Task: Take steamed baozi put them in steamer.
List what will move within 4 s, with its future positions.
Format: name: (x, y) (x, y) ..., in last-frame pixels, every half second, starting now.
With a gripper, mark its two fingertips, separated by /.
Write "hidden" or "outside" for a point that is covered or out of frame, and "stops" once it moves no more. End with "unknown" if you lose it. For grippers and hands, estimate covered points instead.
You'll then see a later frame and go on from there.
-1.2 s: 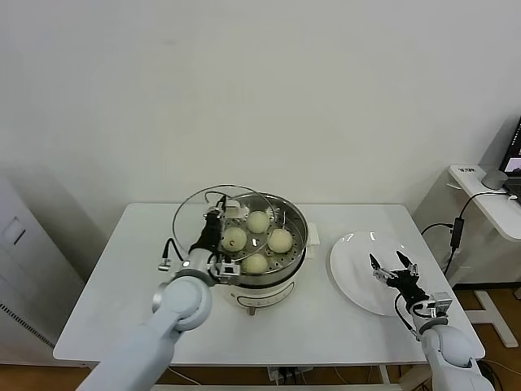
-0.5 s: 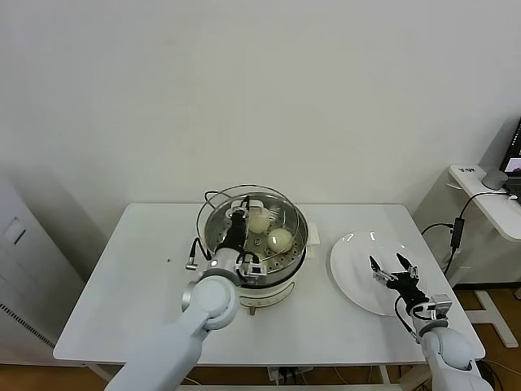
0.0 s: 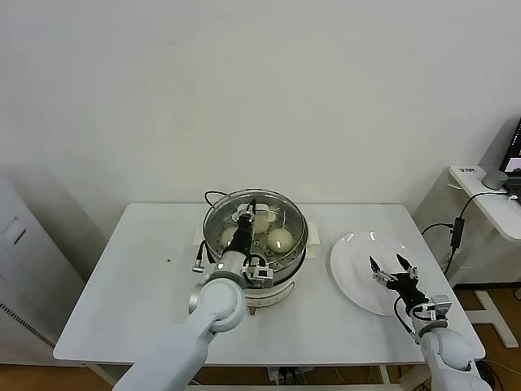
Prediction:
robot's left gripper: (252, 202)/(252, 204) (255, 206)/(255, 208) (255, 208)/(255, 210) (253, 208)/(254, 217) (251, 199)/(261, 226) (195, 167)/(228, 187) (136, 210)/(168, 213) (129, 238)/(159, 239) (131, 243)/(160, 243)
robot's right gripper: (400, 254)/(374, 255) (401, 255)/(375, 256) (403, 256)/(377, 257) (402, 257)/(376, 258) (397, 256)/(372, 257) (402, 249)/(375, 249) (410, 245)/(381, 246) (416, 249)/(386, 249) (413, 256)/(384, 256)

